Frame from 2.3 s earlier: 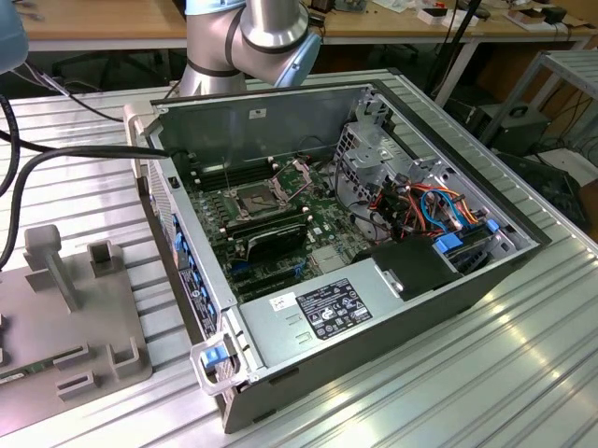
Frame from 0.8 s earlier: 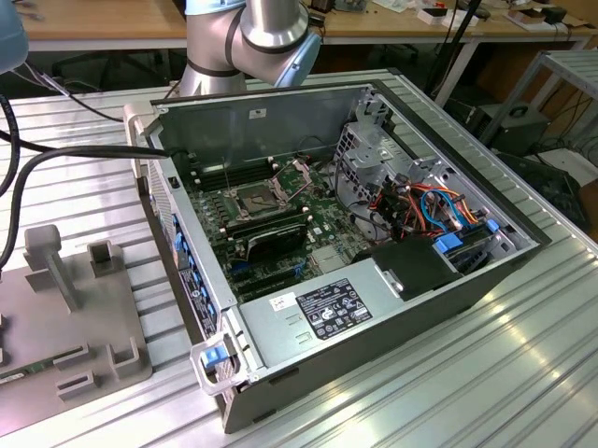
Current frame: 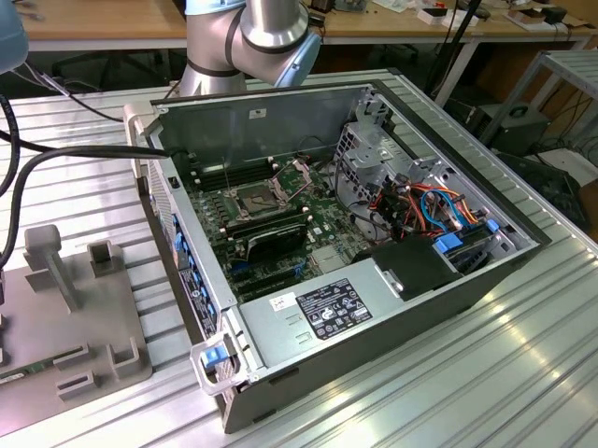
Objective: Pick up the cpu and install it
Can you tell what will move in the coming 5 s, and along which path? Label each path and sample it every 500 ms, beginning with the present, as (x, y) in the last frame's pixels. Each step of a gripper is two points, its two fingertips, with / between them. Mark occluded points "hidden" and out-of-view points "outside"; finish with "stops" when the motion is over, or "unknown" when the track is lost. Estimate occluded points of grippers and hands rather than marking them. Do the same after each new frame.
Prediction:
gripper: outside outside outside outside outside outside (2, 330)/outside (4, 332)/outside stops

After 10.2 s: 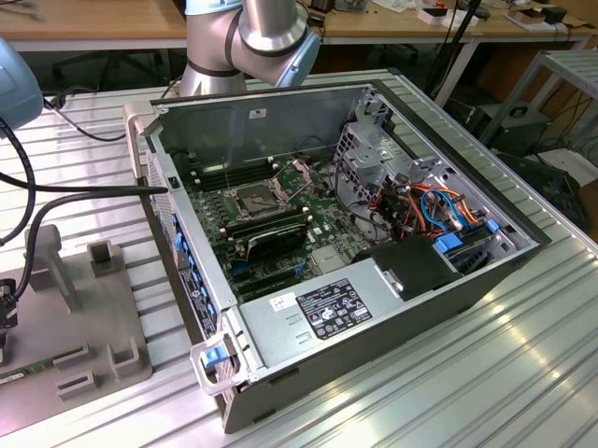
gripper: (7, 339)/outside (7, 339)/outside (6, 338)/outside (7, 338)/outside (7, 338)/outside (4, 339)/outside (4, 339)/outside (3, 339)/outside (1, 336)/outside outside outside

